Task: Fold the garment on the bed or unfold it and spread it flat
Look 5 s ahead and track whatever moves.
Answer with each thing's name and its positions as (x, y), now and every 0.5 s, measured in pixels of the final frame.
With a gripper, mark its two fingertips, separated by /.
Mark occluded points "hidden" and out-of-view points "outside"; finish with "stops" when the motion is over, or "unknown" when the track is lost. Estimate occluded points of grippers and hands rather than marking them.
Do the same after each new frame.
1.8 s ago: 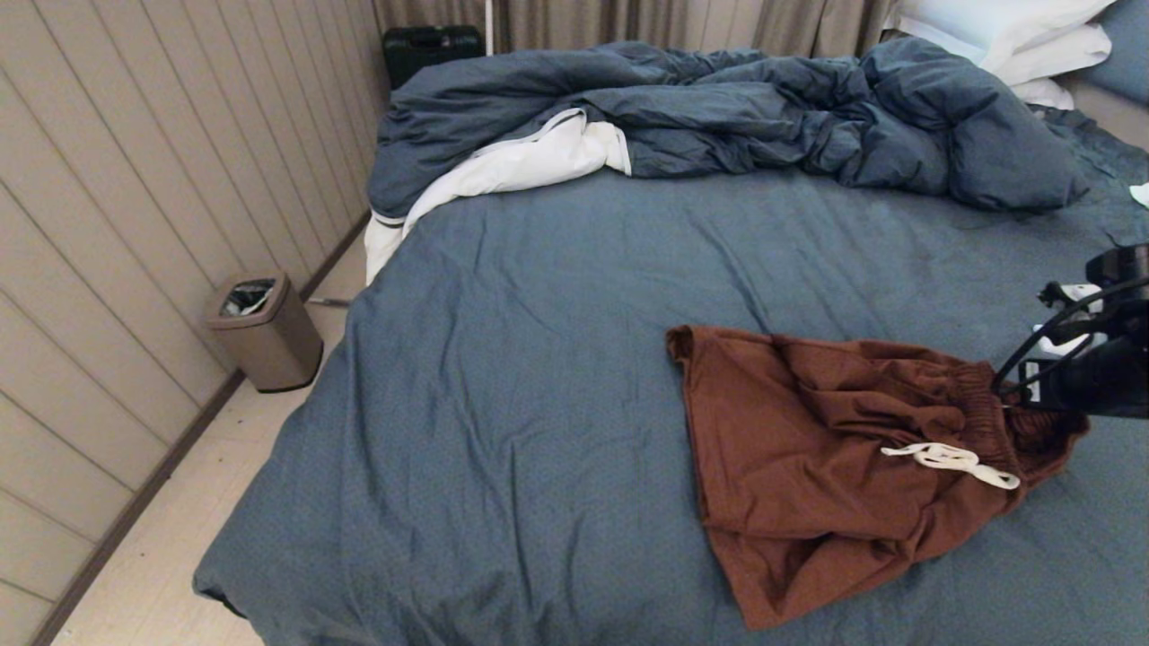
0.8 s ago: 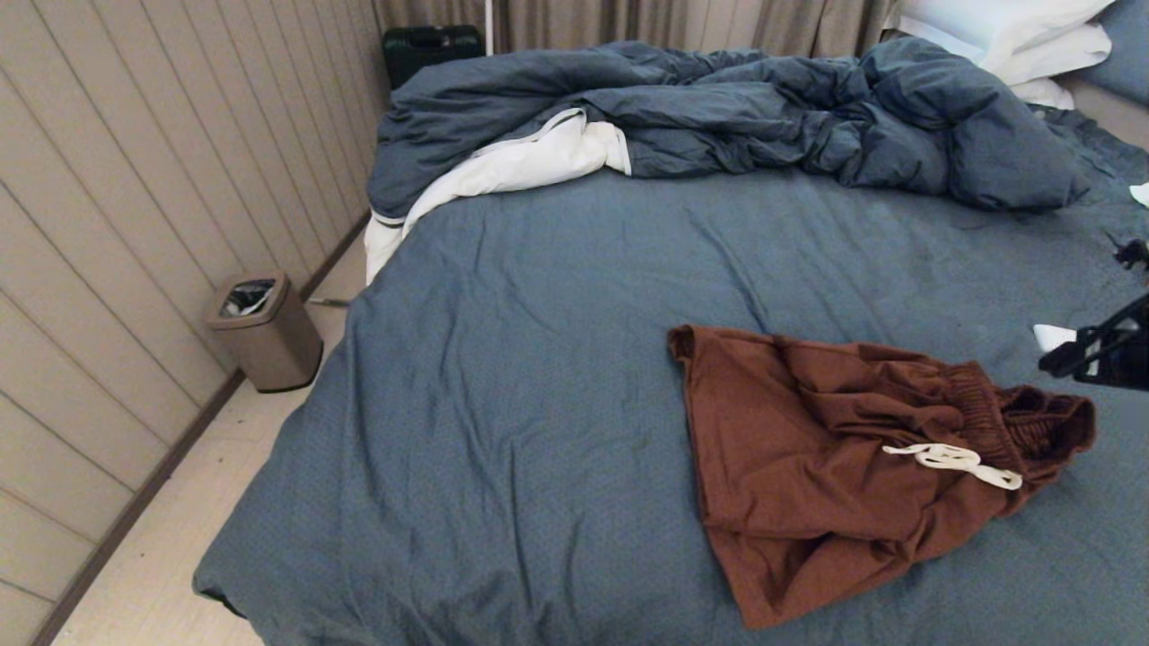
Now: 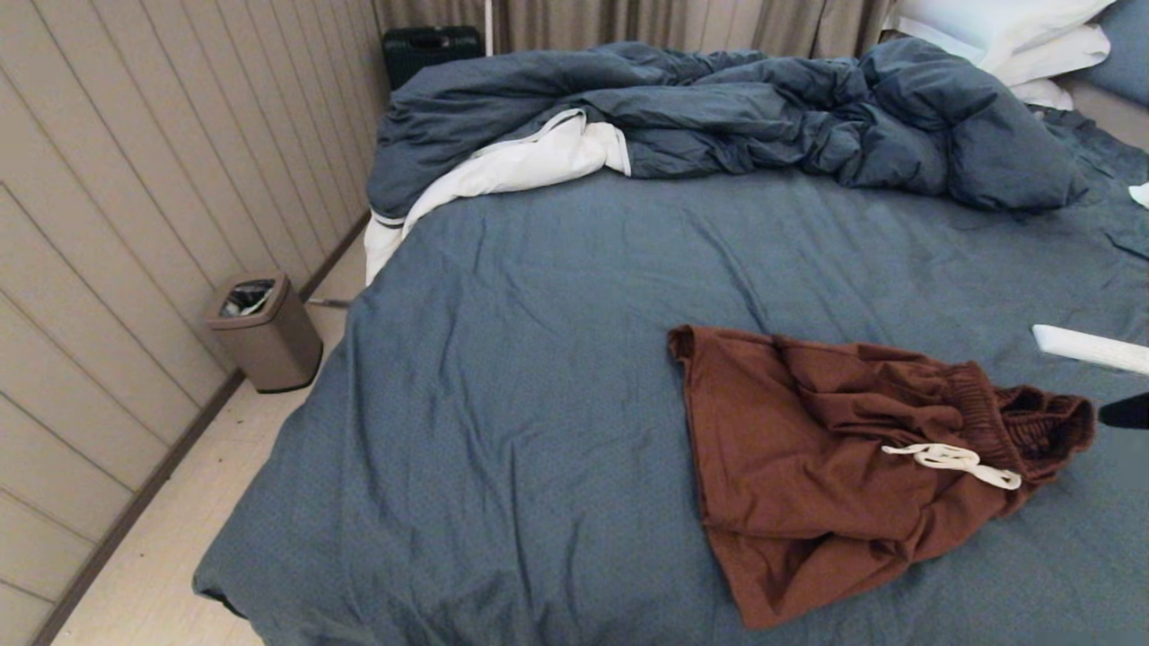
brown drawstring shorts: (858, 463) (858, 463) (858, 463) (858, 463) (858, 463) (858, 463) (858, 463) (858, 463) (858, 462) (857, 454) (838, 443)
robot's left gripper: outside outside (38, 523)/(41, 523) (425, 509)/(427, 509) (681, 572)/(694, 573) (707, 583)/(791, 582) (665, 531)/(754, 524) (686, 524)/(788, 514) (721, 559)/(837, 559) (721, 521)/(766, 519) (675, 465)/(677, 465)
robot's right gripper: (1103, 426)/(1106, 427) (1147, 446)/outside outside (1123, 408)/(1127, 409) (1127, 414)/(1130, 415) (1143, 416)/(1146, 418) (1145, 422)/(1147, 424) (1145, 428)/(1147, 430) (1136, 428)/(1140, 430) stops

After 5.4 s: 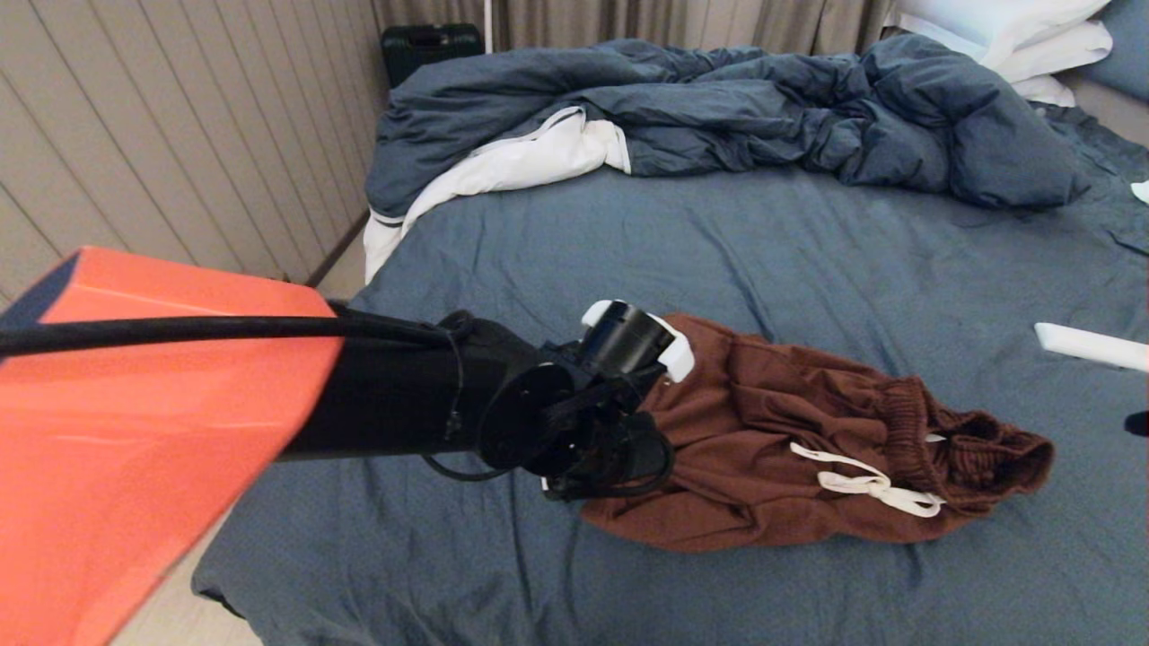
brown drawstring shorts: (790, 441) (712, 456) (634, 470) (571, 481) stops
robot's left gripper: (614, 468)/(616, 468) (456, 498)/(458, 498) (374, 491)/(382, 488) (334, 495)/(397, 476) (349, 402)/(399, 386) (447, 368)/(449, 367) (497, 347)/(499, 347) (516, 367)/(518, 367) (526, 382)/(527, 382) stops
robot's right gripper: (1130, 435)/(1133, 437) (1131, 443)/(1134, 444) (1133, 448)/(1137, 450) (1125, 450)/(1128, 451) (1001, 433)/(1004, 434) (852, 407)/(855, 407) (755, 397)/(759, 397) (672, 435)/(716, 419) (641, 470)/(704, 438) (626, 486)/(695, 450) (644, 441)/(657, 435)

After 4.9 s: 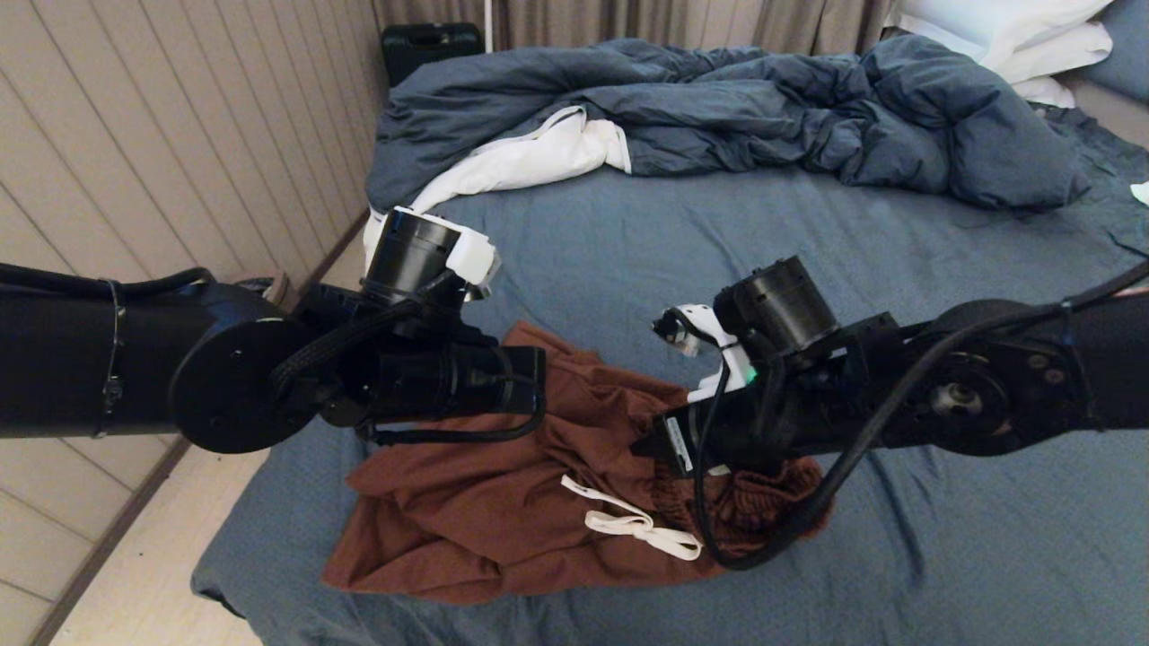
brown drawstring shorts: (571, 481) (582, 466) (593, 450) (600, 440) (599, 442) (598, 443) (596, 445) (594, 411) (590, 364) (587, 317) (585, 289)
robot's left gripper: (530, 387)/(532, 387) (530, 388)/(532, 388) (532, 383)/(534, 383) (505, 379)/(507, 379) (466, 365)/(497, 363) (452, 371)/(510, 367) (476, 378)/(497, 376) (496, 365)/(497, 365) (440, 284)/(442, 284) (295, 194)/(297, 193) (138, 118)/(140, 116)
robot's right gripper: (636, 455)/(668, 441) (662, 366)/(667, 365) (721, 263)/(726, 262) (728, 265)/(733, 264) (727, 270)/(732, 269) (723, 274)/(728, 273) (721, 279)/(726, 278) (723, 275)/(728, 275) (791, 241)/(796, 241) (917, 203)/(922, 203) (1060, 175)/(1063, 176)

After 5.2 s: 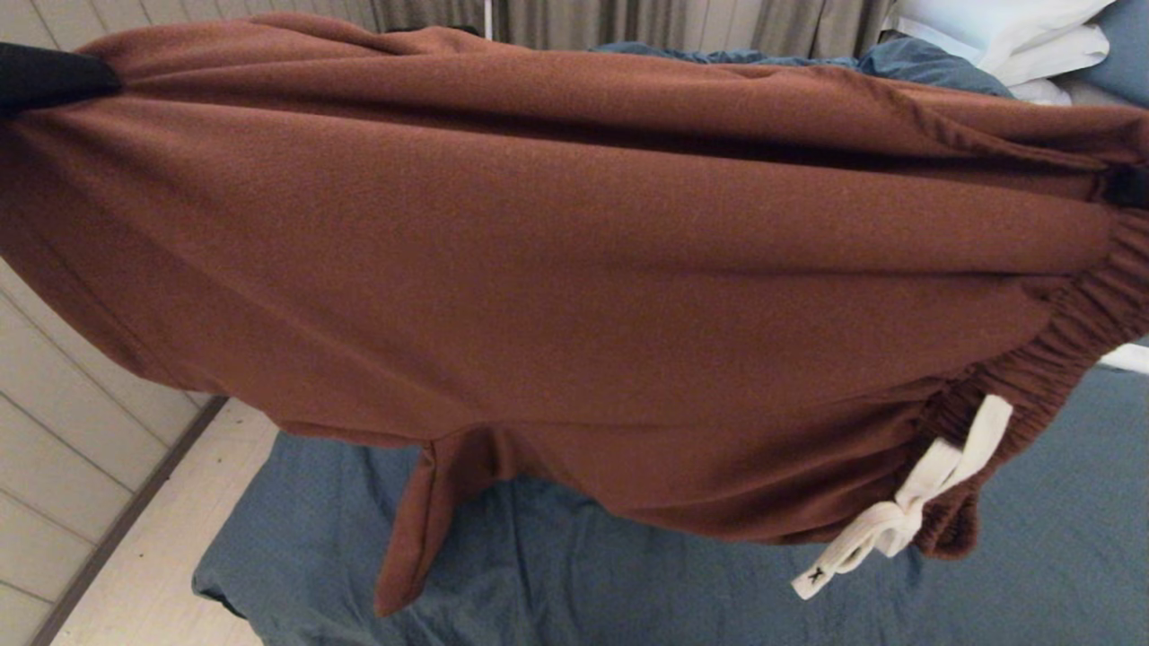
brown drawstring shorts: (583, 278) (578, 250) (575, 227) (574, 224) (574, 221) (576, 259) (601, 278) (605, 345) (601, 377) (603, 390) (603, 396)
robot's left gripper: (105, 94)/(107, 92) outside outside outside outside outside (361, 53)/(363, 53) (419, 186)/(421, 186) (406, 226)/(417, 226) (391, 231)/(439, 230) (383, 226)/(445, 225)
robot's right gripper: (1102, 187)/(1104, 188) outside outside outside outside (997, 153)/(1001, 154) (881, 181)/(885, 182) (817, 240)/(821, 240) (794, 270)/(798, 270) (788, 273)/(792, 273) (776, 279)/(817, 278)

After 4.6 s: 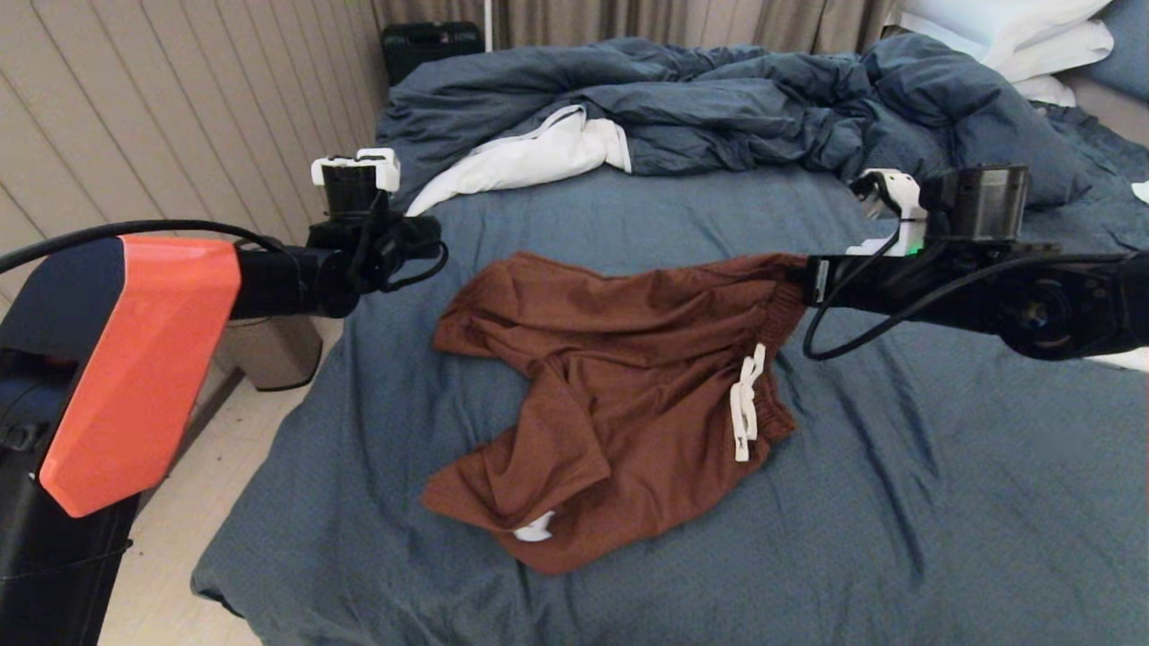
robot's left gripper: (389, 230)/(441, 229) (382, 225)/(446, 223) (368, 216)/(427, 207) (441, 342)/(442, 342) (572, 405)/(574, 405) (635, 447)/(637, 448) (570, 403)/(572, 404) (490, 354)/(492, 354) (466, 329)/(468, 329) (554, 361)/(555, 362) (640, 440)/(642, 441)
robot's right gripper: (788, 276)/(795, 276) (774, 281)/(820, 280) (813, 287)/(863, 286) (816, 321)/(818, 321) (741, 360)/(743, 360) (717, 370)/(719, 370) (704, 383)/(706, 382) (690, 412)/(692, 411) (742, 439)/(745, 438) stops

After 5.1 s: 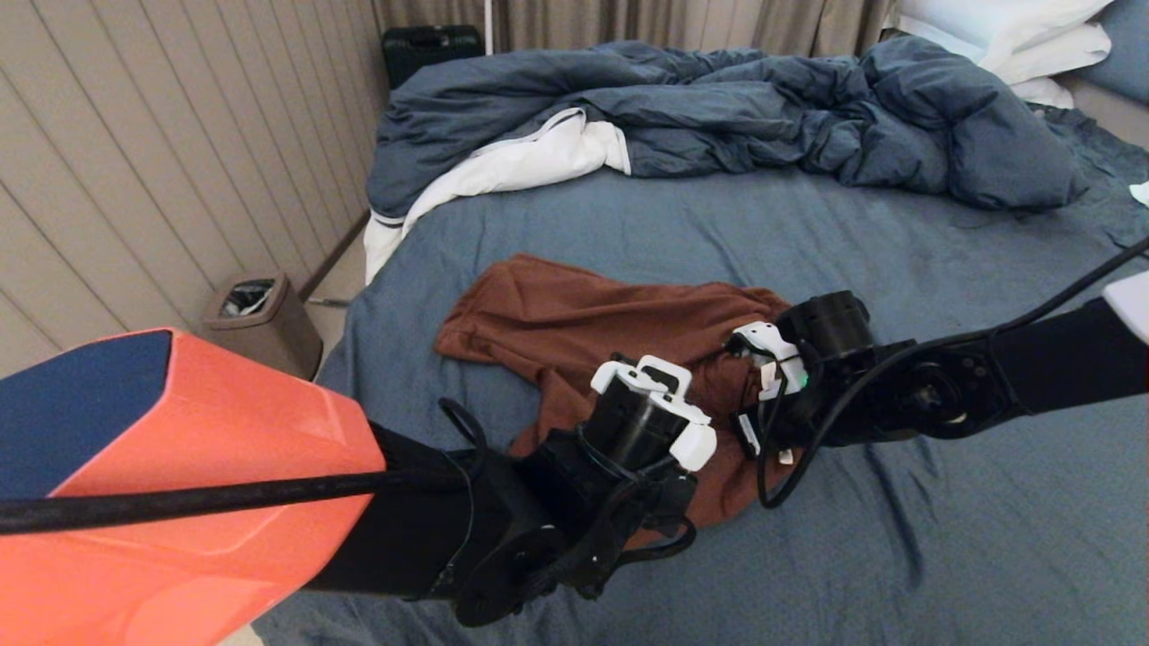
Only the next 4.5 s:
robot's left gripper: (640, 454)/(642, 455) (567, 428)/(569, 428) (456, 356)/(457, 356) (380, 311)/(381, 311) (343, 293)/(344, 292) (278, 262)/(280, 262) (79, 341)/(82, 340) (25, 597)/(28, 597) outside outside
robot's right gripper: (742, 435)/(744, 434) (741, 436)/(743, 435) (740, 440)/(742, 439) (739, 442)/(741, 441) (732, 406)/(734, 405) (781, 370)/(784, 369) (999, 397)/(1002, 396) outside outside outside

